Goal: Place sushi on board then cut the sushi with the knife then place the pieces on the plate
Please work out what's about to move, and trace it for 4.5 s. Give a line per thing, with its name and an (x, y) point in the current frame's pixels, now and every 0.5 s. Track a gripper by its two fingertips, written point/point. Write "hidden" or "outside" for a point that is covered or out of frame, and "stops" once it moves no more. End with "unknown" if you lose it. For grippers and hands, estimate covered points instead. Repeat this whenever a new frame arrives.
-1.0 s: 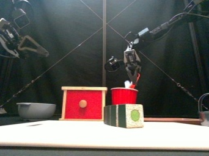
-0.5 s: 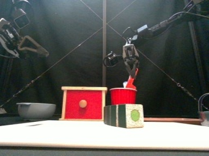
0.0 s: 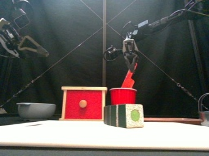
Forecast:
red plastic knife: (128, 82) (128, 71) (125, 48) (127, 43) (128, 41) (127, 53) (126, 65) (126, 77) (124, 79) (121, 81)
robot's left gripper: (43, 50)/(42, 50) (44, 47)/(44, 47) (48, 39)/(47, 38) (47, 33)/(46, 32) (55, 35)/(49, 23) (62, 38)/(54, 22) (71, 55)/(66, 40) (83, 69)/(79, 57) (87, 77)/(85, 66) (93, 82)/(91, 72)
robot's right gripper: (131, 69)/(132, 70) (135, 56)/(135, 58) (138, 35)/(138, 36) (148, 24)/(147, 26) (153, 29)/(153, 30) (156, 39)/(155, 41) (155, 47)/(154, 49) (155, 56)/(154, 58) (157, 60)/(156, 62) (153, 59)/(152, 60)

